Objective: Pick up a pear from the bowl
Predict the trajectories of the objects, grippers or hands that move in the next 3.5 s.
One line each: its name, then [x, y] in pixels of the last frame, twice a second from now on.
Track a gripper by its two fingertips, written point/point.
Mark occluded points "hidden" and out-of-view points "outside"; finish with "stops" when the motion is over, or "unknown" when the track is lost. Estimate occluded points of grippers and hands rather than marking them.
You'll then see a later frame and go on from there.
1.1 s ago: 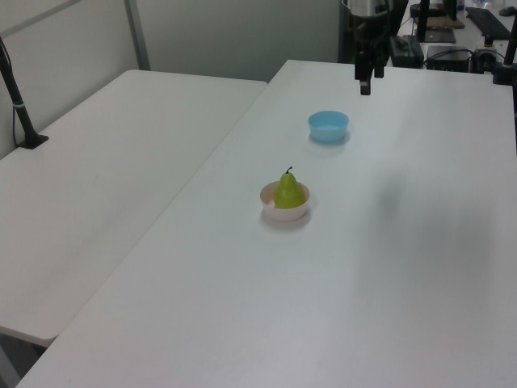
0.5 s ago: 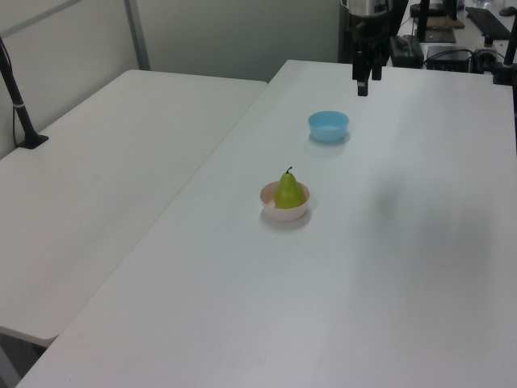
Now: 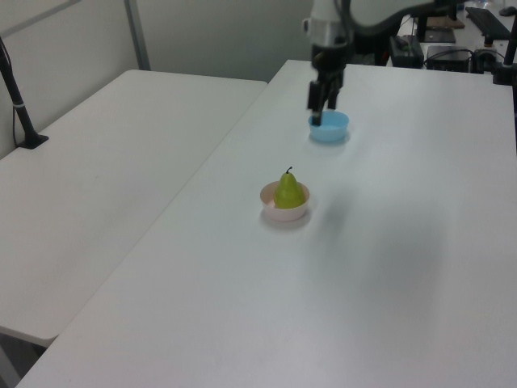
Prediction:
green pear: [288, 193] [288, 193] [288, 193] [289, 191] [289, 174] [312, 127] [344, 138] [349, 158]
gripper: [331, 111]/[317, 126] [296, 168]/[281, 186] [295, 180]/[283, 196] [295, 184]/[285, 198] [290, 167]/[280, 180] [318, 115]/[308, 125] [352, 127]/[345, 138] [354, 151]/[348, 163]

